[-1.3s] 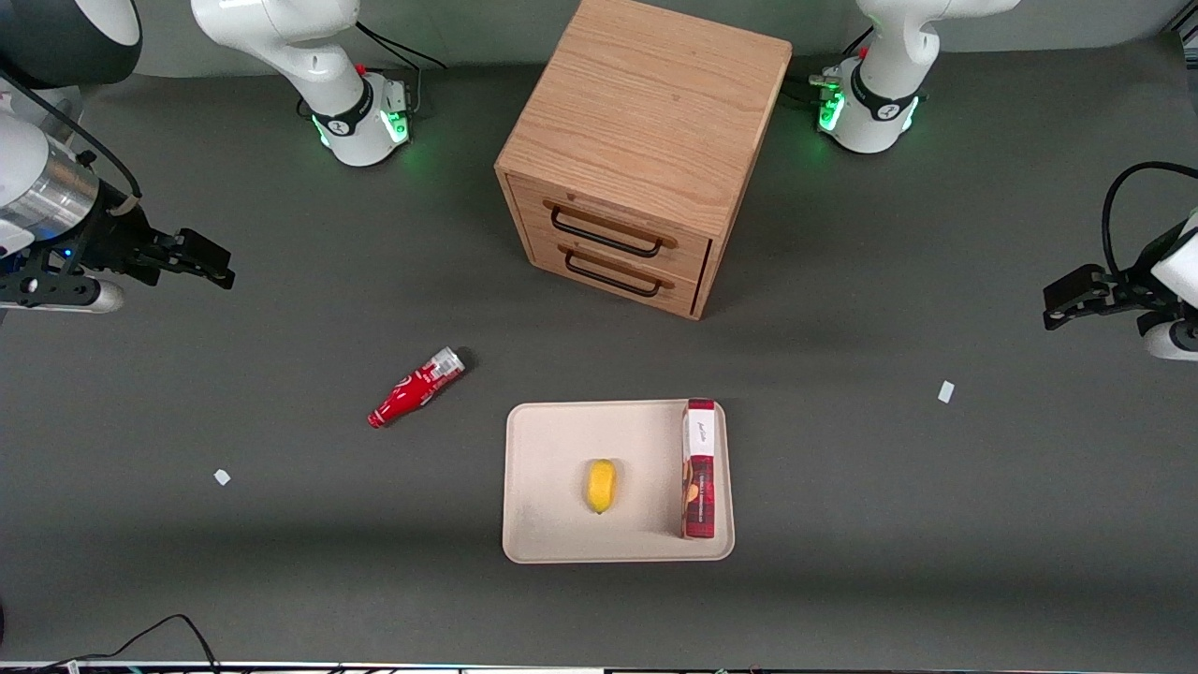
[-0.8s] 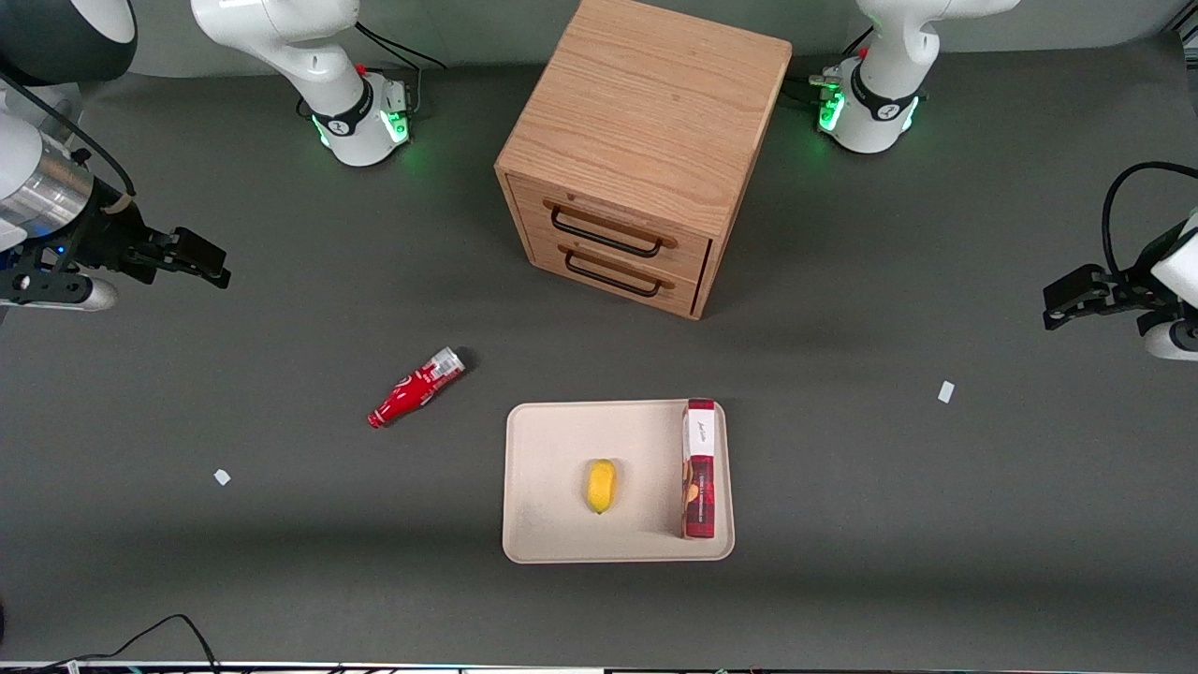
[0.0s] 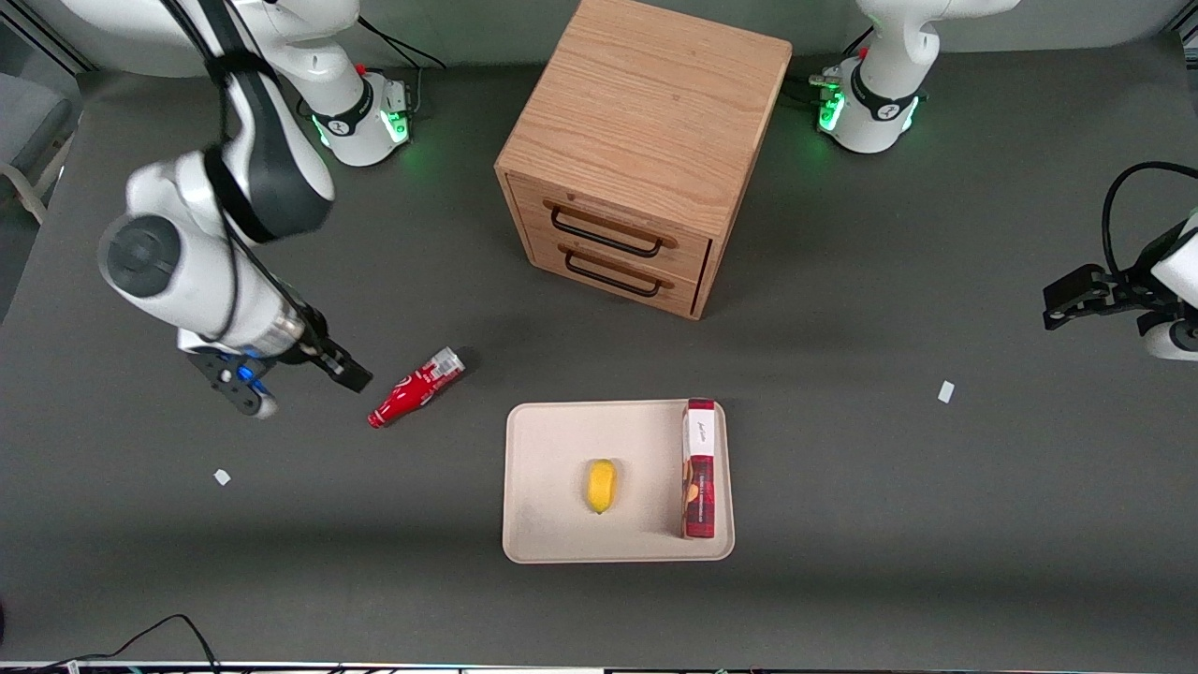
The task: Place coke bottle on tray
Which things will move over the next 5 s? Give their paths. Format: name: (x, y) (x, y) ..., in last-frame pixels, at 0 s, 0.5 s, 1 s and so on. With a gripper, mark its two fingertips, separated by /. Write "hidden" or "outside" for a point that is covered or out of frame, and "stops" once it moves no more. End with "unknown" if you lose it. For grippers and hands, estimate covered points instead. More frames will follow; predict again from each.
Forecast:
red coke bottle: (417, 386) (417, 386) (417, 386) (417, 388) (410, 397) (400, 421) (435, 445) (494, 462) (534, 468) stops
gripper: (324, 341)/(365, 378) (382, 371)/(410, 410) (406, 366)/(432, 402) (417, 375)/(432, 397) (413, 386)/(428, 407) (397, 407)/(420, 427) (417, 439)/(450, 445) (495, 457)/(527, 452) (516, 467)/(545, 461) stops

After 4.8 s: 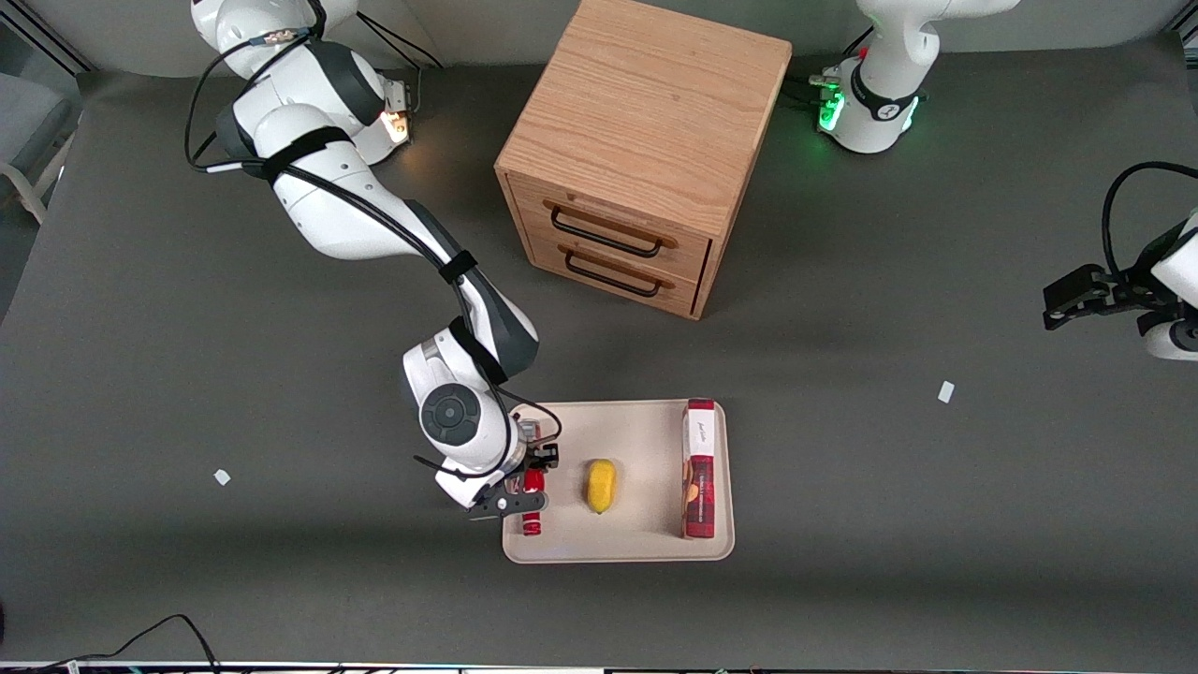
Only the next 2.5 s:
red coke bottle: (532, 476) (533, 474) (540, 473) (547, 472) (557, 471) (568, 470)
gripper: (516, 471)/(544, 468) (506, 469)/(554, 465) (500, 478)/(550, 475) (429, 467)/(486, 469) (288, 433)/(352, 433) (203, 345)/(266, 347)

